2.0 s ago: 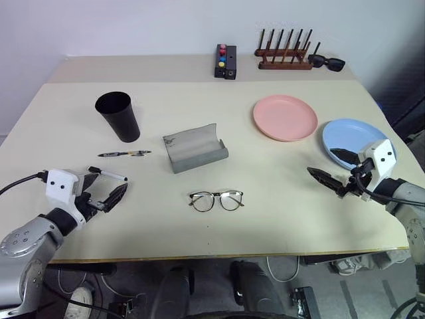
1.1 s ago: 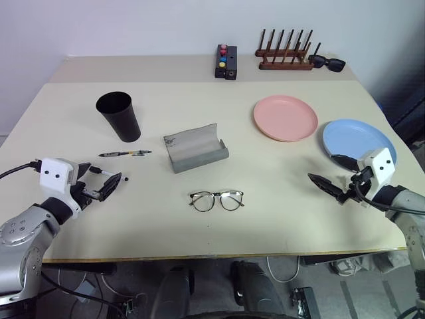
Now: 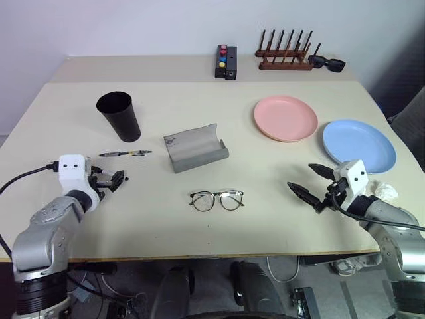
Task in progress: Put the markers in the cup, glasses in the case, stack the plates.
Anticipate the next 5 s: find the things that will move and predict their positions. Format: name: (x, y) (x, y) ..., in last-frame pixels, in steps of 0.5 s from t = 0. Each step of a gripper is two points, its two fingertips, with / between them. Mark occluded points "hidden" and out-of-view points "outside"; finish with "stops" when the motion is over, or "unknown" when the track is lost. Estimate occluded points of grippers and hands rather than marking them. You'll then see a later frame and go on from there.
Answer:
white marker with black cap: (108, 174) hidden hidden (88, 150) (78, 65) (95, 73) hidden hidden hidden hidden hidden
left gripper: (95, 166)/(124, 171) (98, 165)/(114, 168) (100, 164)/(106, 165) (86, 146)/(91, 147) (76, 61)/(82, 61) (92, 68)/(97, 68) (97, 72)/(115, 71) (97, 63)/(116, 62) (129, 120)/(152, 136) (134, 137)/(150, 153) (138, 146)/(147, 161)
right gripper: (287, 182)/(308, 164) (284, 181)/(305, 163) (282, 181)/(302, 163) (282, 180)/(303, 162) (278, 176)/(298, 158) (275, 173)/(297, 155) (274, 171)/(296, 152) stops

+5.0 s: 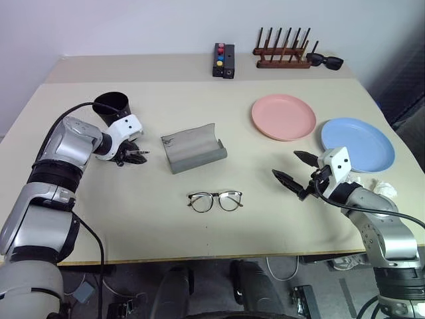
black and yellow pen: (125, 154) (114, 166) (118, 175) (175, 136) (186, 148) (186, 148) (186, 148) (185, 144) stops
left gripper: (138, 146)/(147, 161) (139, 154)/(141, 158) (139, 158)/(142, 161) (145, 72)/(149, 75) (103, 23)/(109, 25) (173, 122)/(185, 141) (184, 136)/(195, 154) (179, 136)/(189, 151) (181, 140)/(184, 144) (187, 129)/(191, 133) (188, 127)/(198, 138)
right gripper: (272, 169)/(294, 152) (270, 169)/(291, 150) (246, 173)/(262, 145) (234, 182)/(246, 150) (227, 182)/(240, 150) stops

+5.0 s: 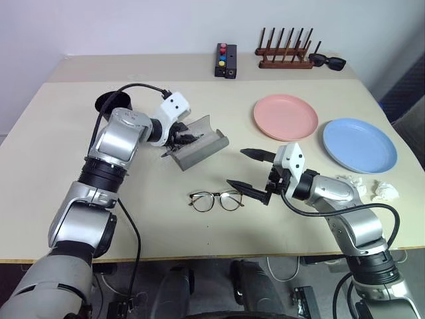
black and yellow pen: (183, 145) (181, 144) (181, 144) (193, 133) (178, 75) (118, 44) (91, 50) (96, 68) (106, 87) (118, 110) hidden
left gripper: (188, 127)/(198, 138) (176, 136)/(187, 151) (179, 144)/(181, 148) (189, 135)/(192, 138) (175, 79)/(178, 82) (118, 52)/(122, 53) (91, 59)/(96, 59) (97, 77)/(102, 77) (99, 85)/(109, 84) (98, 91)/(115, 89) (109, 63)/(127, 66)
right gripper: (226, 180)/(240, 150) (225, 177)/(239, 149) (225, 177)/(239, 149) (225, 178)/(239, 150) (226, 180)/(240, 151) (224, 177)/(238, 148) (215, 160)/(231, 127) (203, 142)/(222, 108) (201, 128)/(221, 96) (200, 124)/(220, 93) (212, 137)/(233, 106)

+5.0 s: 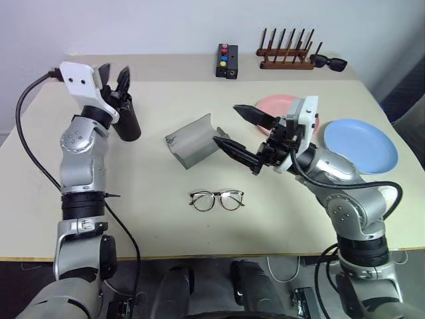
gray glasses case: (196, 142) (196, 142) (196, 142) (196, 142) (196, 142) (195, 143) (190, 150) (194, 160) (195, 163) (193, 161) (193, 160)
left gripper: (109, 63)/(127, 66) (190, 124)/(208, 146) (210, 149)/(218, 175) (222, 166)/(220, 193) (217, 152)/(218, 178) (198, 143)/(205, 164) (185, 158)/(189, 170) (184, 171)/(188, 179) (186, 173)/(190, 184) (189, 165)/(191, 173) (209, 168)/(208, 190)
right gripper: (212, 137)/(233, 106) (242, 158)/(262, 130) (242, 167)/(264, 139) (244, 173)/(266, 145) (243, 175)/(265, 148) (241, 174)/(262, 147) (241, 174)/(262, 147) (240, 176)/(260, 148) stops

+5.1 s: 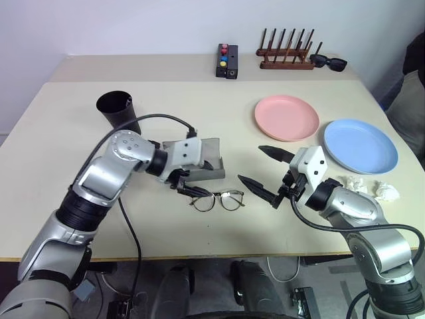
black-framed clear eyeglasses: (216, 201) (216, 201) (219, 197) (218, 196) (218, 195) (216, 187) (201, 148) (193, 152) (194, 158) (195, 163) (196, 166)
left gripper: (214, 169)/(212, 195) (224, 181)/(220, 205) (227, 188)/(227, 193) (226, 186)/(225, 194) (222, 183)/(220, 196) (218, 178)/(218, 182) (201, 140)/(202, 144) (192, 144)/(193, 149) (190, 139)/(191, 143) (186, 130)/(187, 134) (185, 132)/(187, 135)
right gripper: (238, 175)/(258, 146) (239, 189)/(258, 159) (242, 207)/(257, 175) (241, 207)/(256, 175) (240, 208)/(254, 176) (239, 207)/(254, 175) (240, 206)/(255, 173) (234, 209)/(248, 175) (233, 208)/(246, 174) stops

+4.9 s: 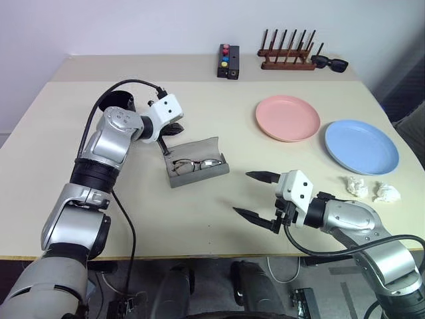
left gripper: (182, 126)/(184, 130) (199, 155)/(201, 159) (201, 168)/(203, 172) (202, 170)/(203, 174) (202, 172)/(204, 176) (200, 171)/(201, 175) (190, 144)/(192, 147) (188, 142)/(190, 145) (196, 166)/(197, 170) (194, 161)/(196, 164) (187, 143)/(188, 146)
right gripper: (232, 207)/(245, 173) (232, 200)/(247, 167) (235, 193)/(252, 161) (235, 194)/(252, 163) (236, 195)/(252, 164) (238, 193)/(255, 163) (249, 184)/(267, 156) (252, 179)/(271, 153) (249, 182)/(269, 156) stops

